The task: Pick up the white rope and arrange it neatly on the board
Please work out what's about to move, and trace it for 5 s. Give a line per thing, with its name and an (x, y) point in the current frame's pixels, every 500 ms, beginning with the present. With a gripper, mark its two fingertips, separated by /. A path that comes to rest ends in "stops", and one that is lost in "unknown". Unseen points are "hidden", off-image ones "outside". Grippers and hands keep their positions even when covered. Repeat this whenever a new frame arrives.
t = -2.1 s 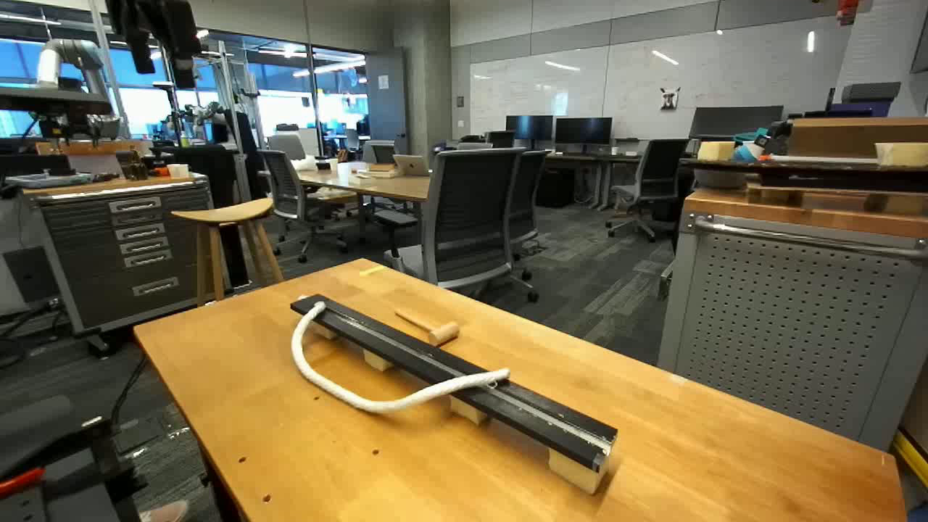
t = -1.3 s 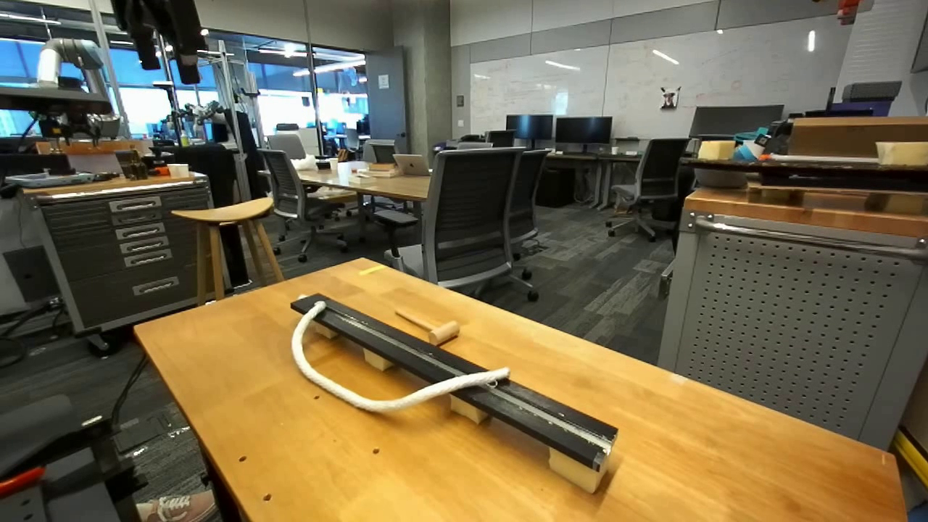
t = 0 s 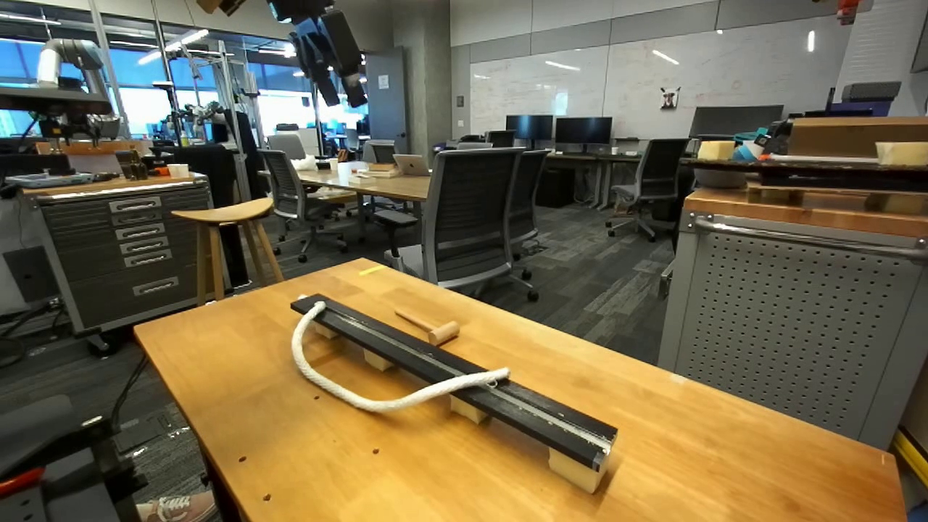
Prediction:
gripper: (359, 106)/(336, 107) (402, 121)/(378, 124) (416, 121)/(391, 123) (413, 115)/(388, 119) (423, 102)/(400, 113) (470, 172)/(445, 177) (485, 216)/(457, 211) (509, 244)/(479, 233) (516, 277)/(487, 260) (513, 302)/(485, 281) (512, 303)/(484, 283)

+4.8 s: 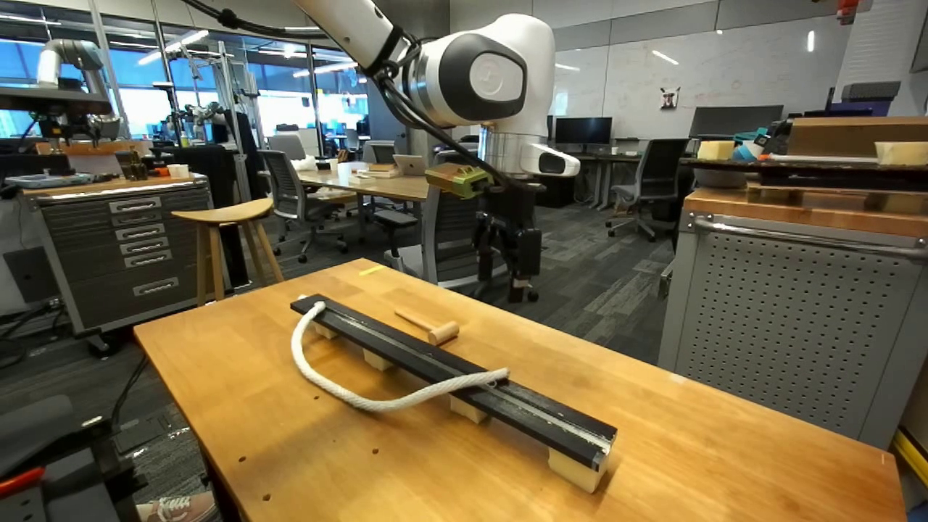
white rope: (378, 380) (378, 380) (378, 380) (378, 380) (378, 380) (380, 380) (386, 382) (395, 373) (401, 355) (409, 342) (409, 343)
gripper: (513, 302)/(485, 281) (507, 322)/(480, 300) (504, 363)/(478, 337) (502, 384)/(477, 356) (500, 385)/(486, 369) (497, 379)/(494, 376) (506, 389)/(503, 385) (518, 375)/(515, 371) (515, 334)/(513, 331) (525, 323)/(523, 320) (524, 324)/(523, 321)

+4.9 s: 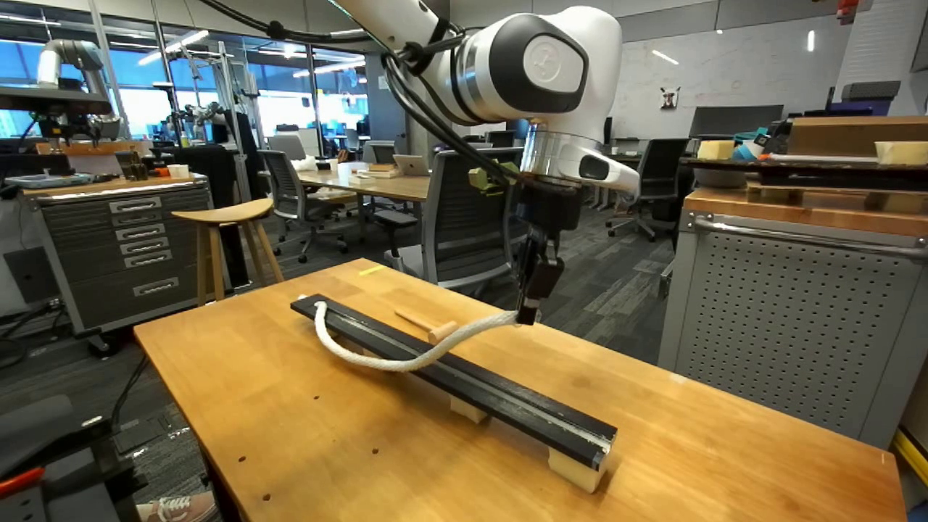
white rope: (409, 342) (408, 345) (424, 327) (435, 317) (441, 320) (446, 334) (451, 347) (455, 356) (458, 362) stops
gripper: (524, 323)/(523, 320) (522, 325)/(521, 323) (537, 309)/(537, 305) (560, 289)/(561, 286) (563, 314)/(564, 310) (584, 343)/(586, 340) (582, 369)/(583, 365) (579, 403)/(581, 400) (586, 416)/(588, 413) (586, 431)/(589, 428) (587, 431)/(590, 428)

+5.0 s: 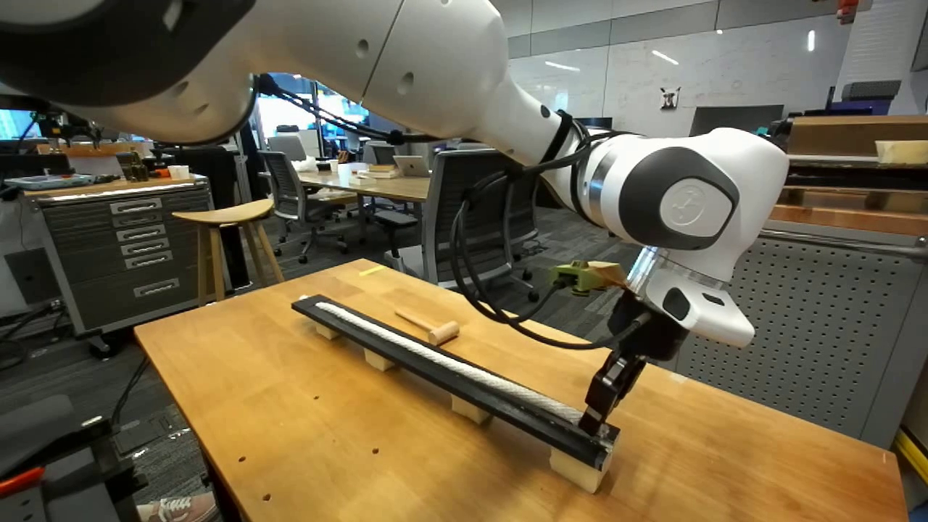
white rope: (460, 365) (465, 364) (467, 364) (470, 367) (471, 367) (469, 368) (463, 373) (452, 366) (470, 368) (487, 371) (487, 370)
black grooved board with wooden feet: (457, 380) (459, 379) (461, 378) (463, 383) (463, 383) (463, 383) (463, 383) (463, 383) (466, 385) (480, 393) (481, 393)
gripper: (587, 431)/(590, 428) (595, 429)/(598, 426) (603, 430)/(606, 427) (607, 434)/(610, 431) (608, 428)/(610, 423) (605, 431)/(607, 426) (592, 448)/(595, 442) (572, 426)/(574, 420) (607, 429)/(610, 424) (635, 432)/(639, 426) (635, 429)/(639, 423)

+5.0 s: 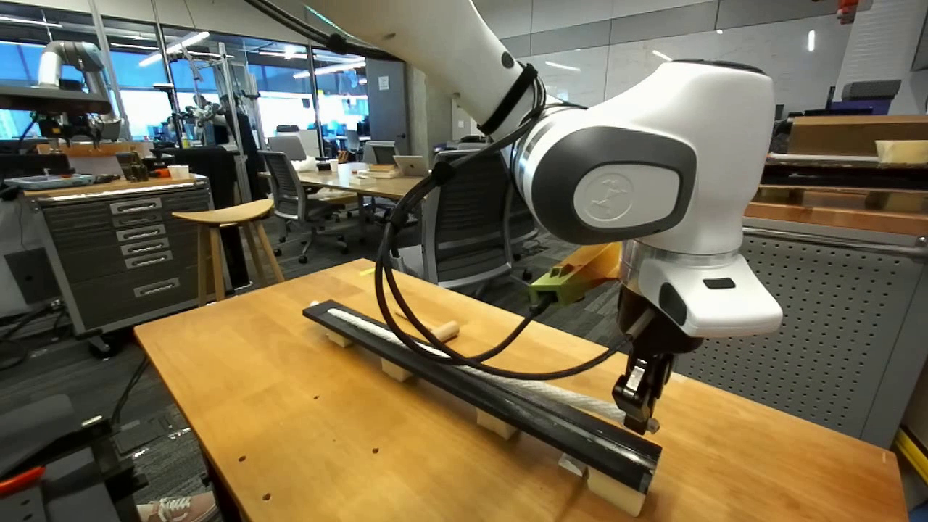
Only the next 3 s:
gripper: (635, 429)/(639, 423) (644, 441)/(658, 417) (657, 451)/(684, 401) (654, 427)/(677, 378) (632, 389)/(641, 347) (597, 348)/(590, 317) (582, 319)/(566, 296)

